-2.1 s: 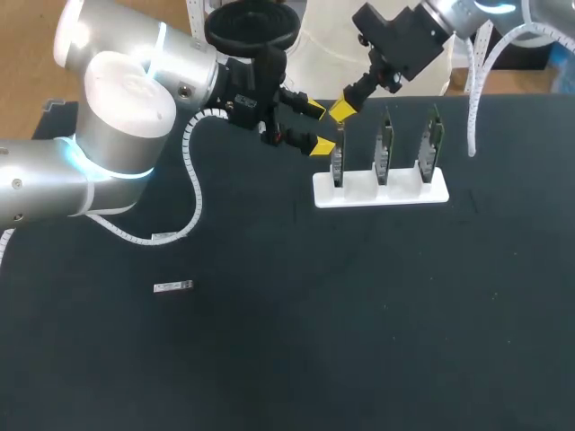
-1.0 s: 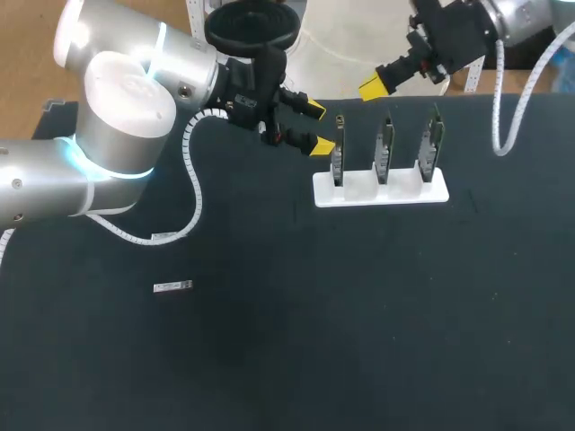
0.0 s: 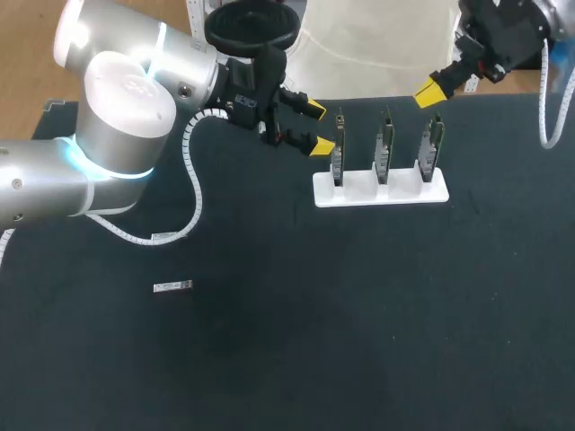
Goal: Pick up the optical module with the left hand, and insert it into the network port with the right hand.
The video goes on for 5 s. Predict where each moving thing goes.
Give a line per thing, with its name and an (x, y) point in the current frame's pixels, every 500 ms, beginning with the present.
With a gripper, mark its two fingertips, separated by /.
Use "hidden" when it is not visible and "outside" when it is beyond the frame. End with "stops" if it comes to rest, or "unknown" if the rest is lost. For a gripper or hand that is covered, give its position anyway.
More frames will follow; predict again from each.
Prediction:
robot's left gripper: (322, 115)/(330, 147) (322, 115)/(330, 147) (322, 115)/(330, 147) (322, 115)/(330, 146) (294, 108)/(302, 144) (213, 167)/(223, 205) (165, 208)/(179, 248) (150, 220)/(162, 257) (151, 224)/(160, 262) (152, 221)/(159, 258) (155, 227)/(162, 264)
robot's right gripper: (417, 102)/(417, 102) (417, 109)/(417, 109) (413, 108)/(413, 107) (417, 116)/(406, 101) (420, 120)/(404, 97) stops

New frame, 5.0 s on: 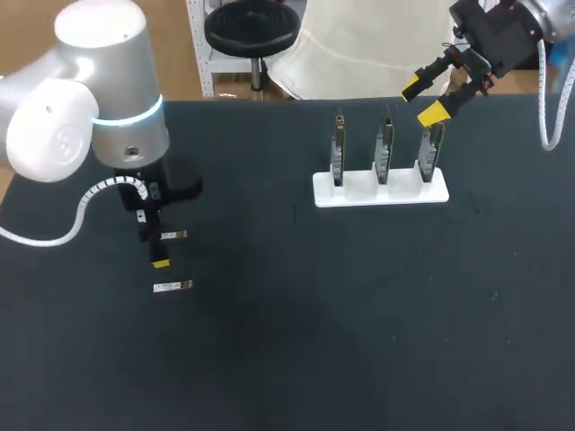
small silver optical module: (169, 235) (169, 235) (189, 217) (236, 156) (283, 95) (326, 49) (355, 59) (383, 69) (400, 76) (397, 80) (396, 86)
robot's left gripper: (155, 227)/(162, 264) (156, 238)/(159, 254) (177, 224)/(179, 229) (212, 144)/(215, 149) (271, 71)/(273, 76) (327, 57)/(329, 63) (365, 65)/(367, 70) (391, 81)/(393, 85) (400, 91)/(401, 95) (395, 93)/(397, 97) (395, 98)/(397, 103)

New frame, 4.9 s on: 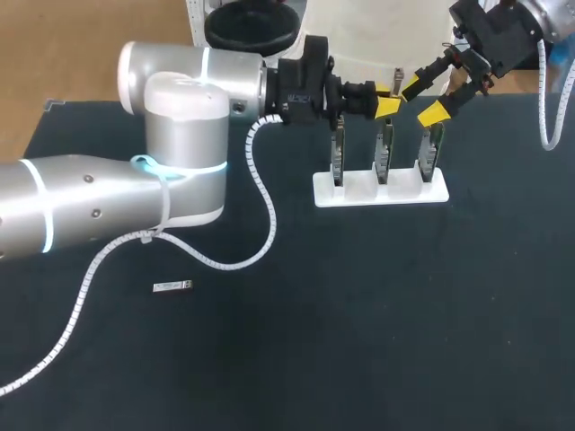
robot's left gripper: (396, 98)/(397, 103) (397, 101)/(398, 106) (398, 101)/(399, 106) (398, 101)/(399, 106) (398, 101)/(399, 106) (398, 101)/(399, 106) (398, 101)/(399, 106) (398, 101)/(399, 106) (398, 101)/(399, 106) (397, 97)/(400, 110) (389, 87)/(398, 119)
robot's right gripper: (420, 120)/(404, 98) (420, 120)/(404, 98) (420, 120)/(404, 97) (418, 98)/(404, 72) (410, 97)/(398, 68) (405, 97)/(393, 67) (403, 96)/(389, 66) (401, 93)/(388, 67) (393, 83)/(391, 79) stops

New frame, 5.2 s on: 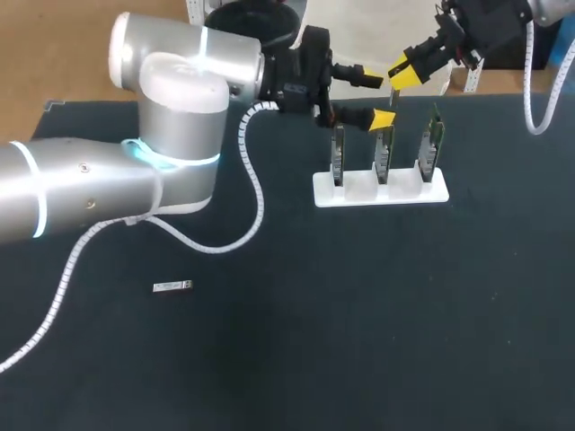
small silver optical module: (396, 90) (395, 90) (394, 90) (394, 89) (394, 89) (394, 89) (394, 92) (394, 94) (396, 95) (395, 98) (392, 102)
robot's left gripper: (382, 84)/(391, 117) (369, 91)/(376, 127) (372, 95)/(377, 130) (373, 98)/(378, 131) (374, 98)/(379, 134) (372, 102)/(378, 137) stops
robot's right gripper: (392, 82)/(389, 78) (390, 82)/(388, 78) (391, 82)/(389, 77) (390, 81)/(387, 77) (390, 81)/(388, 76) (390, 82)/(387, 77) (391, 84)/(389, 79) (392, 88)/(389, 83) (394, 86)/(392, 81) (392, 91)/(390, 86) (389, 98)/(387, 94)

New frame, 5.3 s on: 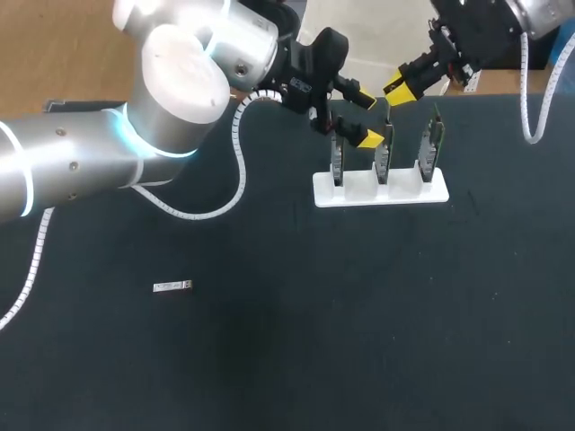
robot's right gripper: (388, 99)/(386, 94) (385, 99)/(383, 94) (386, 100)/(384, 95) (385, 99)/(383, 94) (385, 100)/(383, 95) (386, 99)/(384, 94) (387, 99)/(385, 94) (386, 102)/(385, 97) (389, 105)/(383, 87) (409, 110)/(393, 80) (407, 98)/(391, 68)

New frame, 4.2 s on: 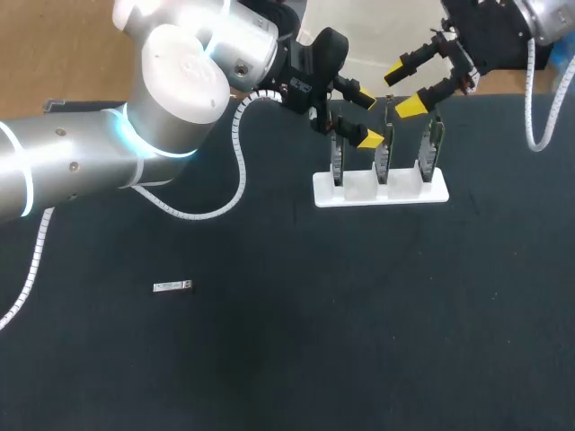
small silver optical module: (389, 111) (389, 111) (389, 111) (389, 111) (389, 111) (388, 115) (388, 121) (387, 126) stops
robot's right gripper: (397, 110)/(386, 83) (409, 105)/(392, 76) (404, 92)/(391, 68) (389, 79)/(388, 77) (386, 86)/(386, 86) (386, 97)/(386, 96) (386, 107)/(386, 107) (386, 113)/(386, 112) (386, 115)/(386, 115) (388, 106)/(388, 106) (424, 95)/(423, 95)

